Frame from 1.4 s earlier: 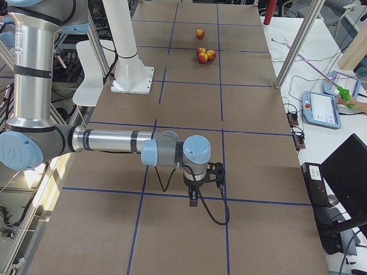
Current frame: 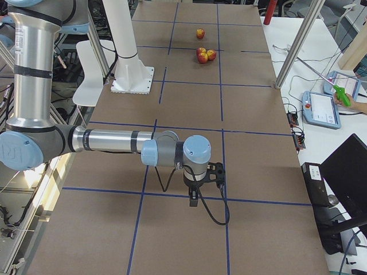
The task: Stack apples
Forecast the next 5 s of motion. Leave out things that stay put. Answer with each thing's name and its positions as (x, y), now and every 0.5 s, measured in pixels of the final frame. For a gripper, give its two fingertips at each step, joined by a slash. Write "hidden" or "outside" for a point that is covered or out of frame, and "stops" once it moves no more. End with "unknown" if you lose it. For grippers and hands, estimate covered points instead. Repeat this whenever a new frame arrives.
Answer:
red-yellow apple: (200, 34) (200, 34) (200, 34) (200, 34) (200, 34) (200, 34) (201, 31) (205, 33) (205, 39) (205, 45) (205, 47)
right gripper: outside outside outside (202, 33)/(202, 29) (202, 35)/(202, 31) (202, 36)/(202, 32) (203, 33)/(203, 29) (208, 35)/(208, 31) (208, 42)/(208, 38) (208, 49)/(208, 44) (208, 51)/(208, 46)

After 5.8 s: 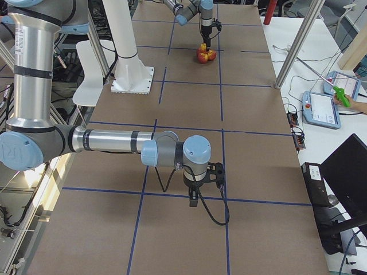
right gripper: (208, 52)/(208, 47) (211, 46)/(211, 42) (213, 24)/(213, 20) (214, 9)/(214, 5) outside outside outside outside outside outside outside

